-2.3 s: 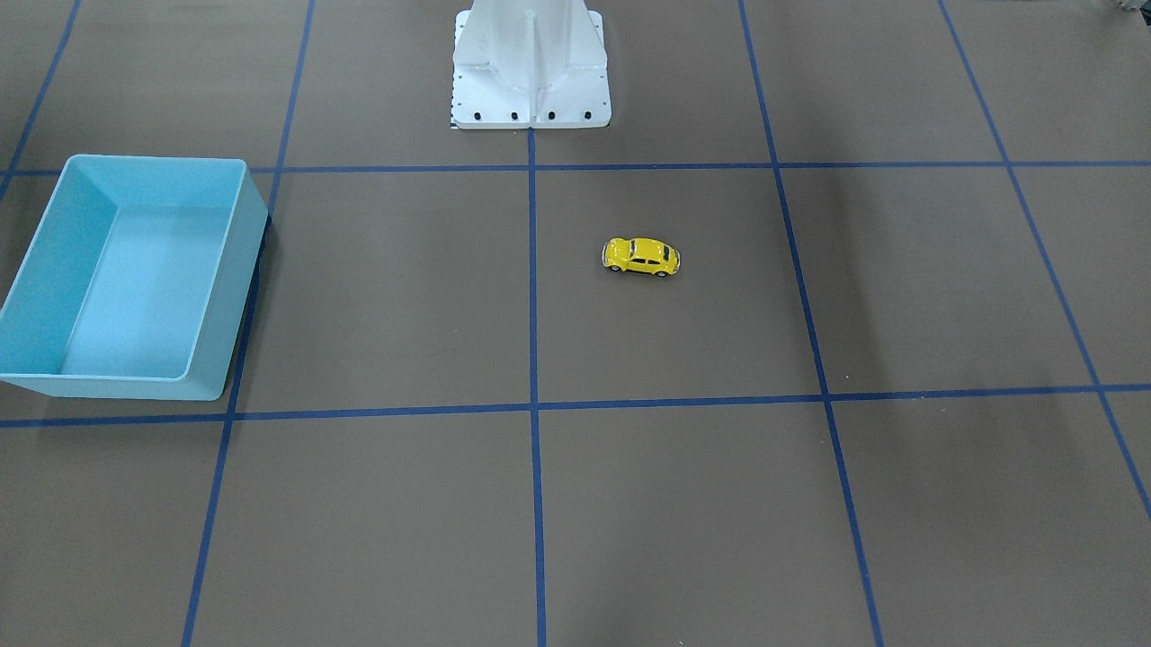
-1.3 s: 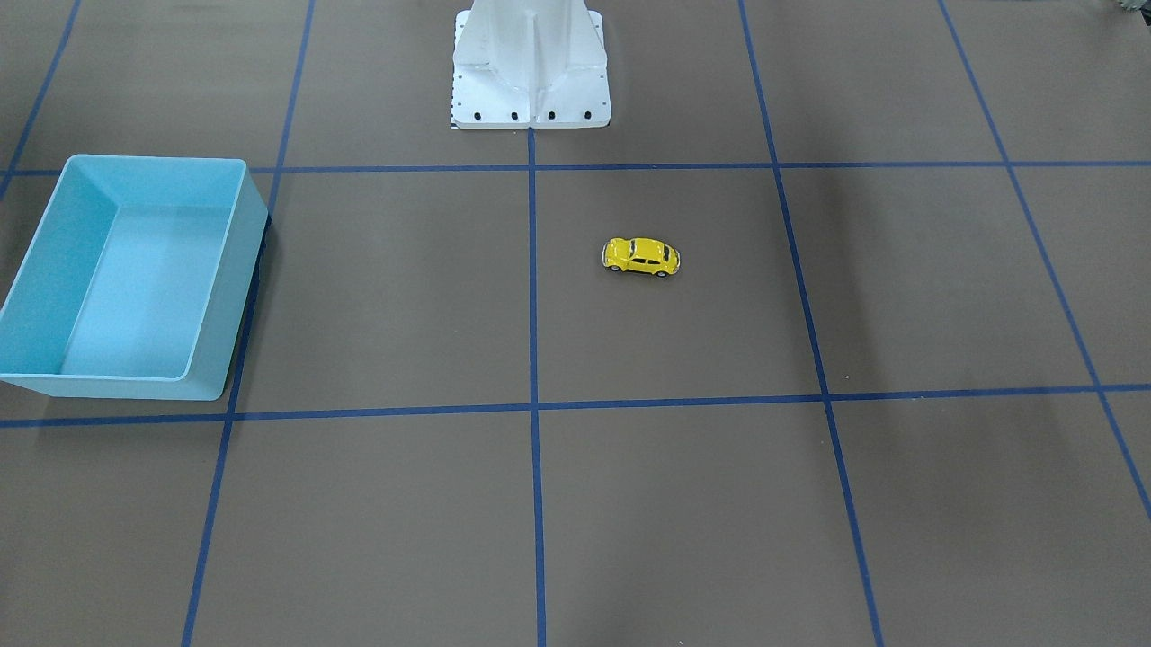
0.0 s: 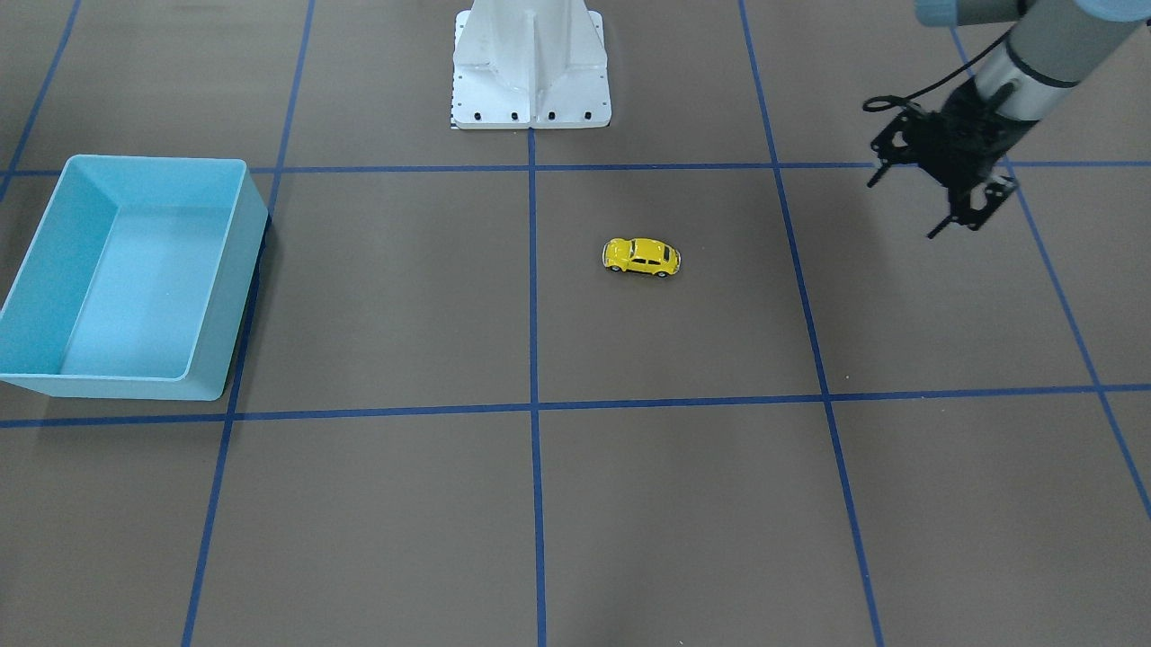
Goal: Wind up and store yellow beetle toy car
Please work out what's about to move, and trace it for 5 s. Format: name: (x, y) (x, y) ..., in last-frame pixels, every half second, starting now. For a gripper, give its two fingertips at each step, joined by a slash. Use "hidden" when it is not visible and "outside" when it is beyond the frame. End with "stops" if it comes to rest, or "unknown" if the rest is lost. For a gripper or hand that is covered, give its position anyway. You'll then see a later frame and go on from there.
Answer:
robot's left gripper: (931, 235)/(875, 188) (765, 227)/(734, 177) (729, 236)/(720, 186) (694, 248)/(688, 197) (659, 257)/(652, 207) (631, 272)/(628, 224) (624, 273)/(625, 226) (624, 275)/(626, 227) (621, 281)/(623, 233) stops

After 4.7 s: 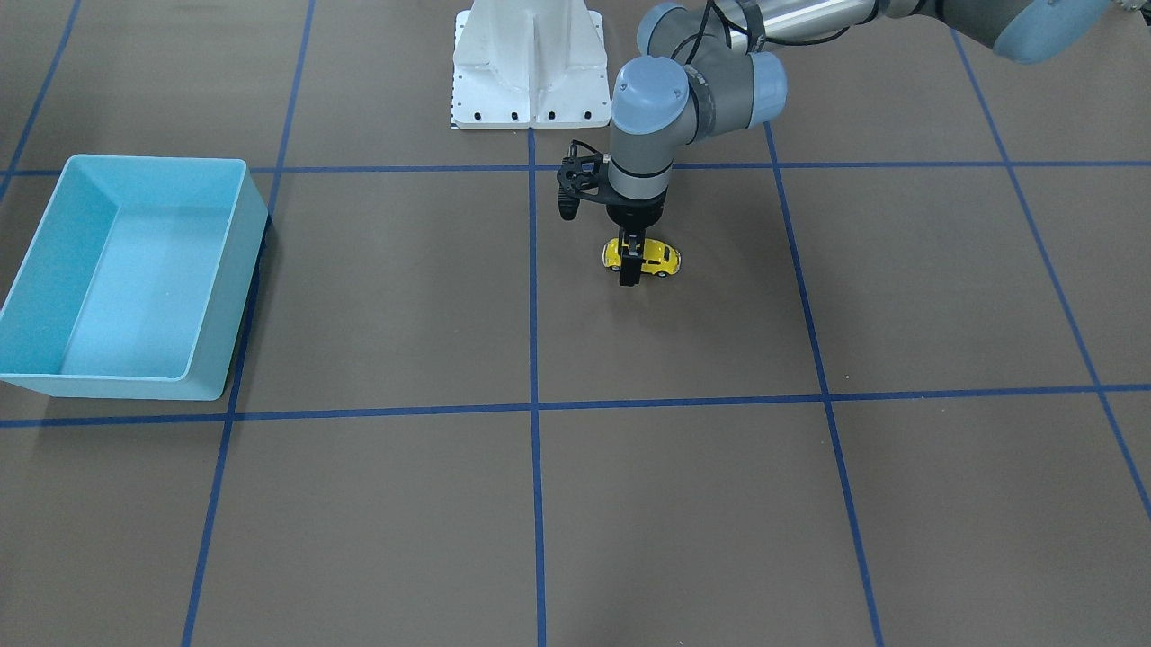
yellow beetle toy car: (640, 257) (643, 258) (646, 258) (664, 259) (718, 259) (741, 258) (752, 257) (761, 257) (766, 258) stops
robot's left gripper: (624, 285)/(626, 237) (624, 283)/(626, 239) (623, 274)/(624, 248) (646, 280)/(644, 253) (710, 279)/(704, 251) (729, 276)/(723, 248) (737, 277)/(732, 250) (749, 272)/(744, 245) (752, 275)/(747, 248) stops

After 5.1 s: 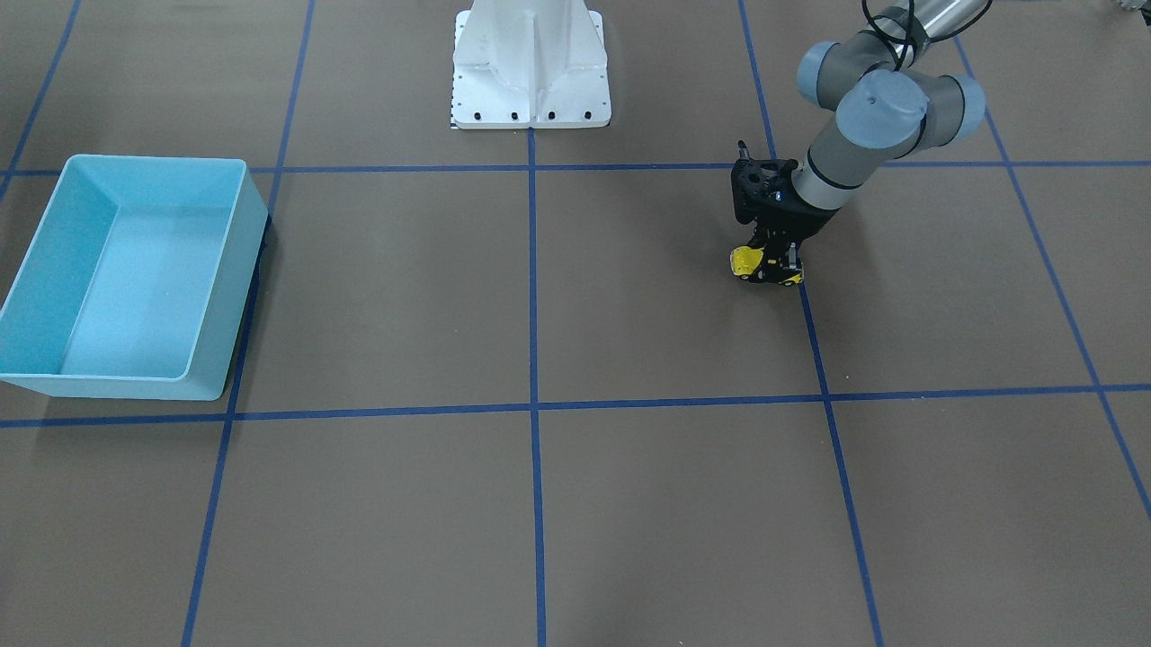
yellow beetle toy car: (768, 264) (774, 263) (780, 262) (786, 260) (792, 258) (796, 256) (799, 255) (802, 254) (805, 253) stops
robot's left gripper: (752, 281)/(749, 254) (758, 279)/(755, 253) (763, 277)/(759, 251) (769, 275)/(766, 249) (774, 273)/(771, 248) (778, 271)/(775, 246) (782, 269)/(779, 243) (785, 268)/(782, 243) (788, 268)/(785, 243) stops

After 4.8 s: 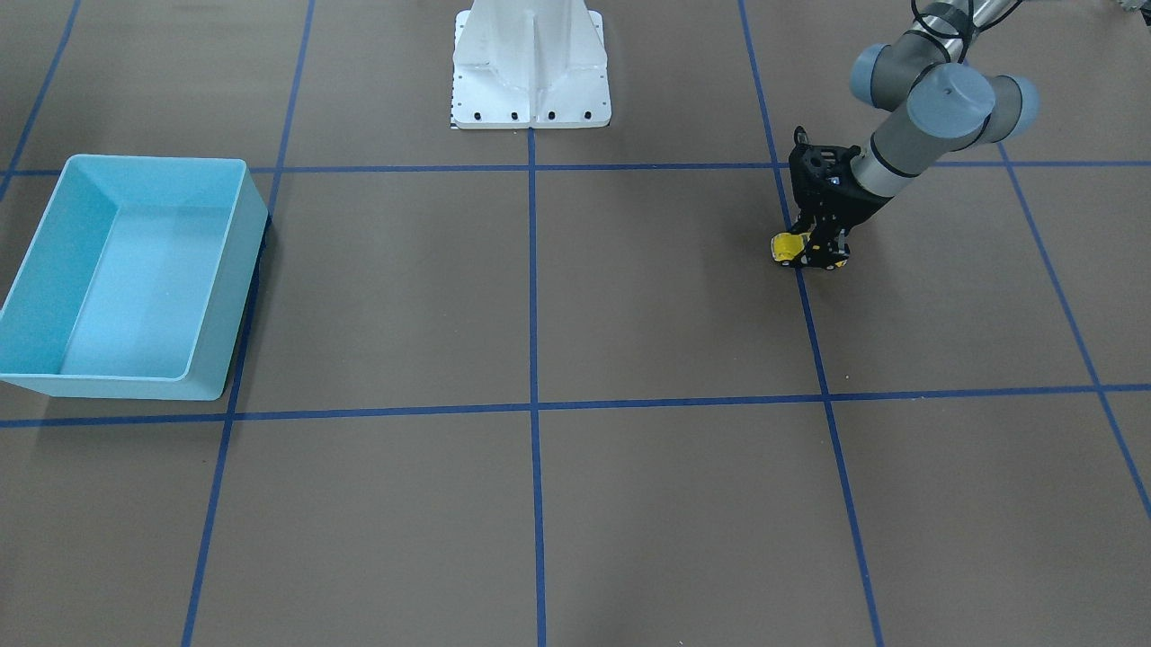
yellow beetle toy car: (809, 250) (814, 249) (818, 249) (819, 248) (754, 243) (681, 238) (595, 232) (509, 226) (487, 225) stops
robot's left gripper: (791, 266)/(788, 240) (798, 264)/(794, 239) (800, 265)/(796, 240) (805, 265)/(801, 239) (838, 282)/(827, 234) (884, 295)/(865, 245) (960, 309)/(923, 259) (1067, 305)/(1002, 269) outside/(1140, 255) outside outside
robot's right gripper: outside outside outside outside outside outside outside outside outside (38, 266)/outside (306, 201)/(254, 264)

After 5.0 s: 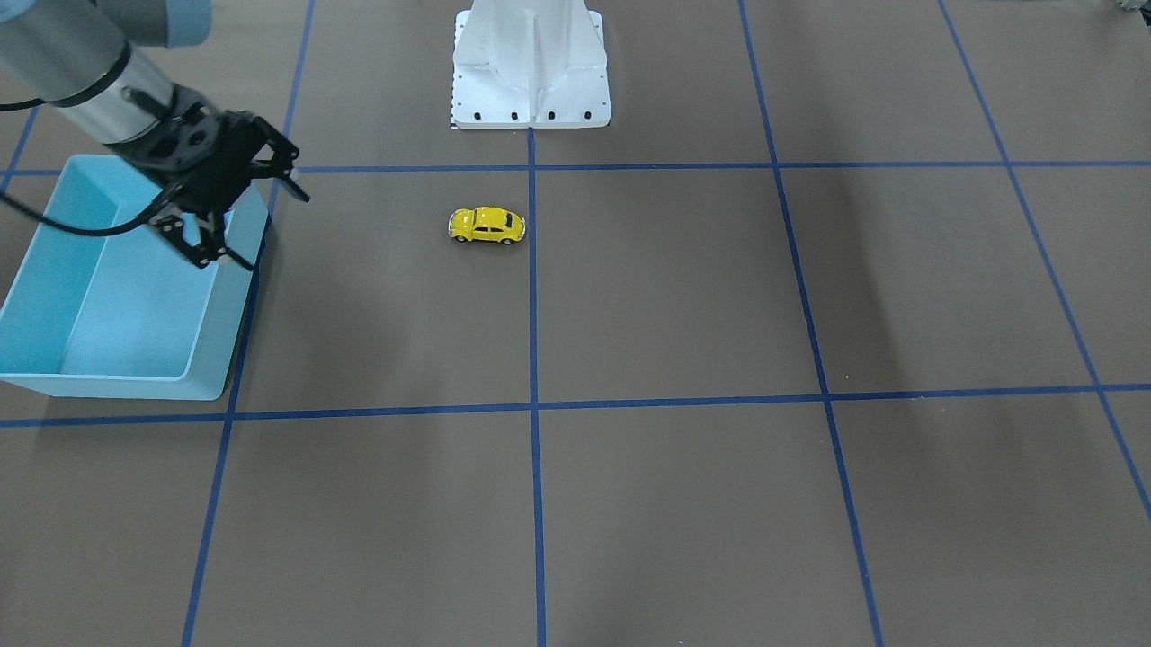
yellow beetle toy car: (487, 225) (487, 225) (487, 225) (487, 225) (487, 225) (487, 225) (489, 226) (490, 227) (466, 226) (347, 212) (228, 199)
robot's right gripper: (297, 204)/(243, 267) (389, 167)/(366, 226) (440, 162)/(427, 215) (473, 165)/(462, 214) (489, 184)/(479, 232) (494, 199)/(484, 246) (498, 202)/(488, 247) (503, 213)/(497, 244) (506, 222)/(500, 245) (441, 220)/(430, 247) (279, 186)/(267, 216)

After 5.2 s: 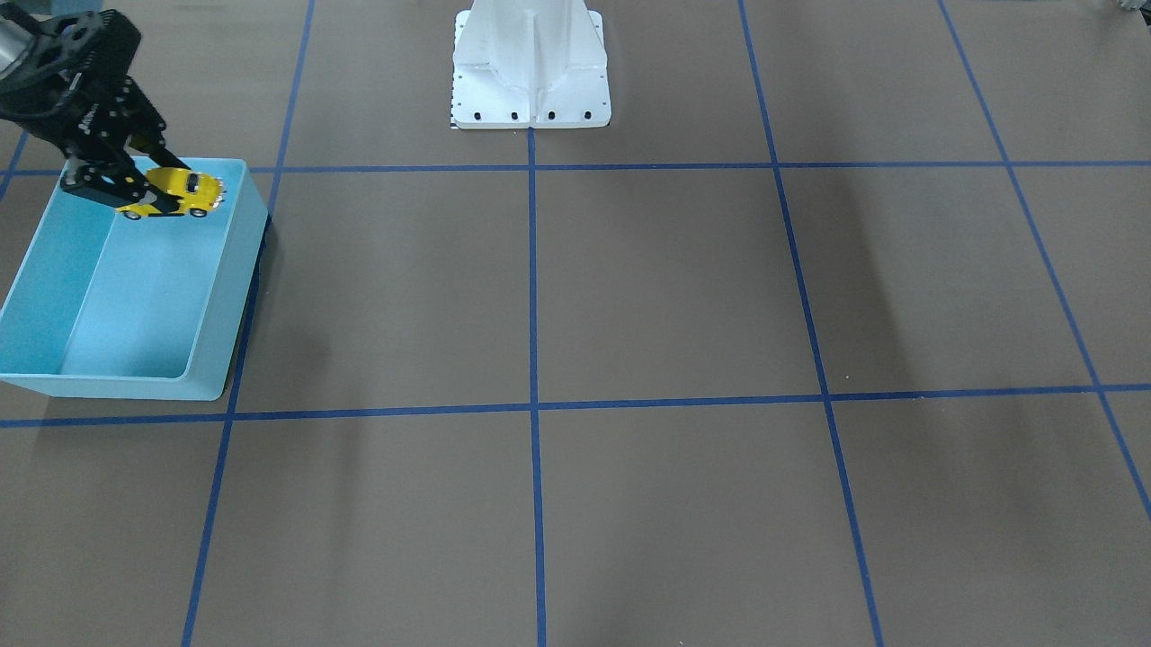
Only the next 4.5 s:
yellow beetle toy car: (171, 192) (163, 222) (156, 252) (154, 274) (165, 278) (176, 282) stops
robot's right gripper: (188, 178)/(178, 208) (110, 228)/(100, 256) (134, 263)/(127, 290) (164, 258)/(160, 286) (181, 260)/(179, 287) (186, 260)/(184, 296) (174, 241)/(169, 297) (96, 226)/(64, 290) outside outside

